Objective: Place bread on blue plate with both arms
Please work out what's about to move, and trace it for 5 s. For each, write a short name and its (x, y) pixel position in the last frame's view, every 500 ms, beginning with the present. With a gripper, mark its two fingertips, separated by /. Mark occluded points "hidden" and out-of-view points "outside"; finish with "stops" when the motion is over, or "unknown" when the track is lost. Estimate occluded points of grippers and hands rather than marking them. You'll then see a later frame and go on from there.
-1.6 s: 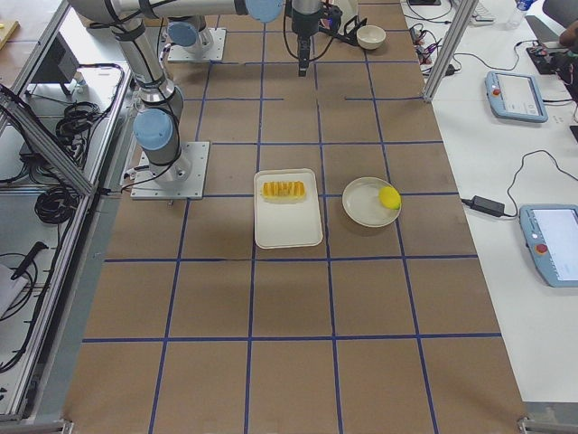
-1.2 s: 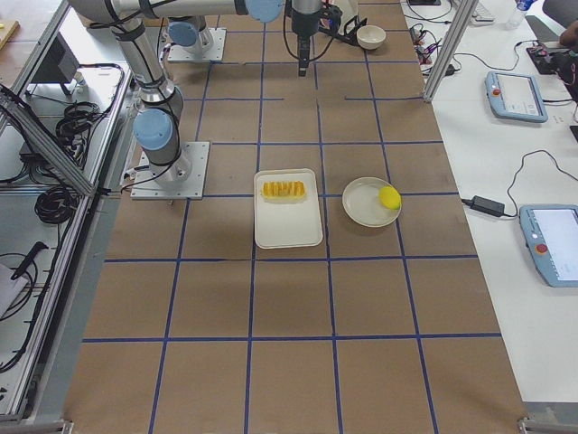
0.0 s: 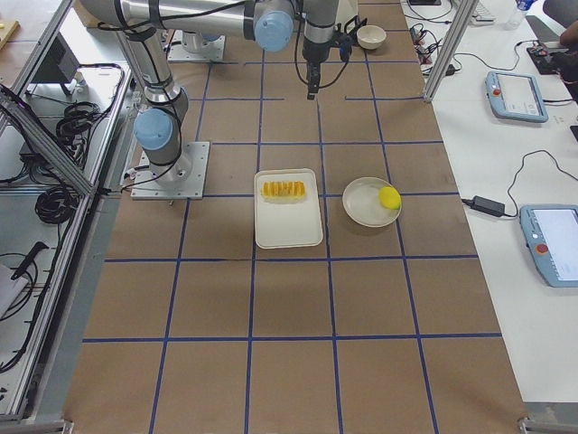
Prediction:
ridged yellow bread: (284, 189) (284, 189) (284, 189) (284, 189) (284, 189) (284, 188) (285, 187) (287, 186) (293, 164) (304, 120) (309, 97)
blue plate: hidden hidden hidden (307, 6) (307, 5) (304, 4) (297, 4) (290, 4) (291, 17) (300, 44) (308, 63)
robot's left gripper: outside outside outside outside outside outside outside outside (295, 2)/(295, 3) (308, 33)/(307, 33) (324, 61)/(324, 61)
robot's right gripper: (309, 81)/(311, 99) (306, 129)/(308, 148) (299, 161)/(298, 180) (298, 175)/(296, 193) (293, 180)/(292, 198) (288, 180)/(286, 198) (287, 181)/(286, 198) (287, 189)/(287, 192) (296, 165)/(296, 167) (308, 121)/(308, 123) (311, 85)/(311, 87)

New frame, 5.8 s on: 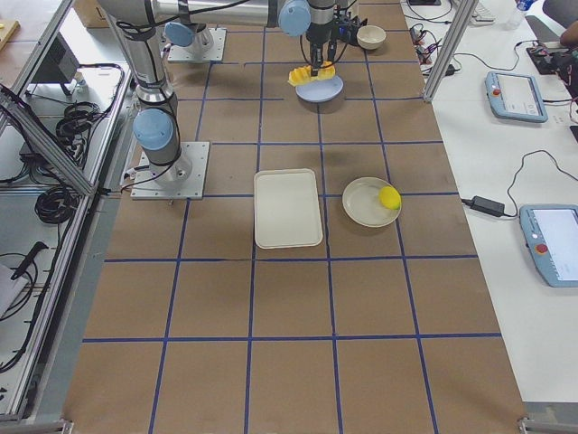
ridged yellow bread: (312, 74) (319, 75) (327, 76) (325, 79) (322, 82) (321, 84) stops
robot's left gripper: (330, 64)/(330, 68) (328, 30)/(329, 38) (318, 1)/(318, 13) outside outside stops
robot's right gripper: (314, 73)/(315, 75) (320, 73)/(320, 74) (330, 76)/(330, 77) (326, 80)/(327, 81) (323, 82)/(323, 84) (321, 76)/(325, 86) (325, 72)/(330, 86) (343, 61)/(347, 75) (359, 59)/(360, 74) (342, 54)/(343, 70) (325, 59)/(328, 76)

